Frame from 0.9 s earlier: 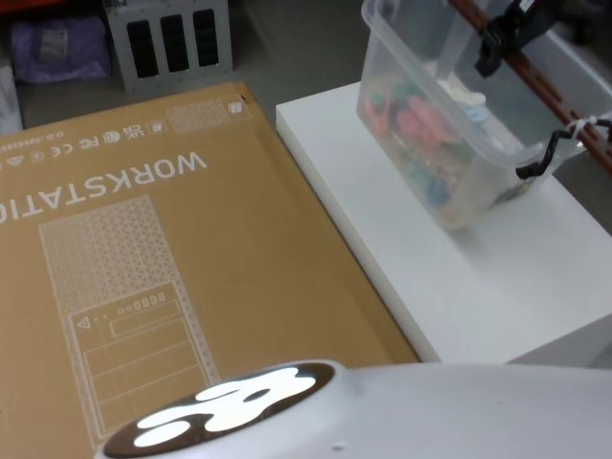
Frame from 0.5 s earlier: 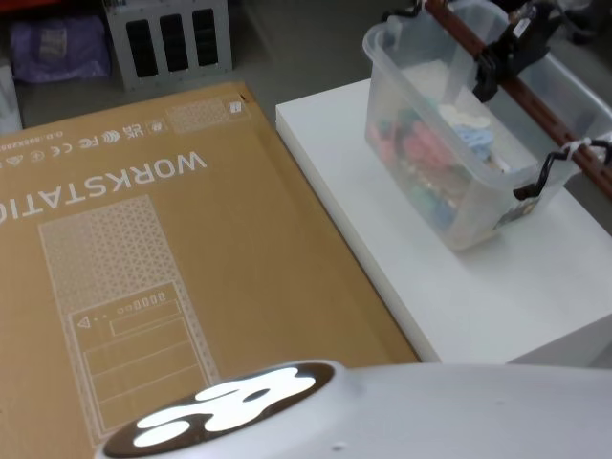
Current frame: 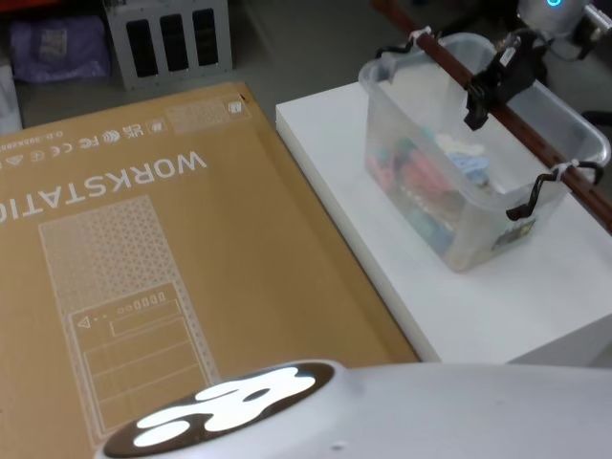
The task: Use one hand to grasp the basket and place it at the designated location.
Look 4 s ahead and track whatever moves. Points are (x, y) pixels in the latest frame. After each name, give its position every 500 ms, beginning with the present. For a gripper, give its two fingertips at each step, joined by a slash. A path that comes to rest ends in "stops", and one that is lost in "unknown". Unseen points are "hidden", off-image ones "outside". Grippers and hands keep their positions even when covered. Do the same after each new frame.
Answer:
black robot gripper: (471, 126)/(480, 121) (468, 131)/(478, 126) (462, 136)/(481, 127) (451, 141)/(488, 126) (446, 142)/(492, 123) (442, 145)/(490, 125) (446, 119)/(493, 100) (449, 93)/(496, 74) (452, 73)/(498, 54)

